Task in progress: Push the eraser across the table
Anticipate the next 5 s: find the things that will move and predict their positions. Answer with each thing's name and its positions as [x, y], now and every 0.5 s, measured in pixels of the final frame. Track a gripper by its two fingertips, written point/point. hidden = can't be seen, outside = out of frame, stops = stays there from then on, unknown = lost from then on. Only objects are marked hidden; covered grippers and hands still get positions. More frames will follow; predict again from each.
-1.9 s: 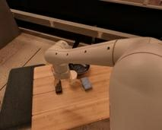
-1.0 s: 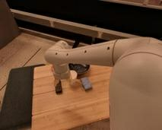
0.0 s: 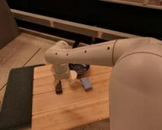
black eraser: [58, 87] [58, 87] [58, 87] [58, 87] [58, 87] [58, 87] [58, 87] [58, 87] [58, 86] [56, 86] [54, 86]
robot's right gripper: [56, 85]/[72, 84] [55, 83]/[71, 80] [48, 83]/[63, 76] [49, 86]/[64, 78] [50, 91]/[65, 85] [52, 91]/[65, 86] [49, 89]/[62, 83] [51, 88]/[63, 82] [49, 88]/[60, 83] [40, 87]/[52, 81] [41, 87]/[52, 79]

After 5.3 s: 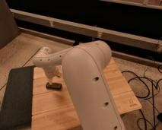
black eraser: [54, 86] [54, 86] [54, 86] [53, 87] [51, 86] [48, 85] [46, 85] [45, 85] stops
robot's right gripper: [51, 84]/[62, 76] [50, 88]/[61, 80] [48, 91]/[60, 84] [53, 94]/[64, 86] [50, 93]/[61, 85] [41, 89]/[52, 82] [35, 87]/[46, 79] [36, 85]/[48, 77] [40, 86]/[52, 80] [46, 90]/[59, 84] [38, 90]/[50, 84]

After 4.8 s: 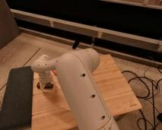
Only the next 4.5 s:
black eraser: [45, 86] [43, 85] [40, 84] [37, 85] [38, 86] [38, 86] [36, 85] [33, 83] hidden hidden
robot's right gripper: [41, 90]/[54, 85] [35, 89]/[47, 83] [29, 85]/[41, 80] [28, 85]/[41, 80] [36, 87]/[49, 79] [40, 98]/[53, 91] [43, 93]/[55, 85] [35, 87]/[46, 79] [32, 84]/[42, 76] [34, 83]/[45, 75]

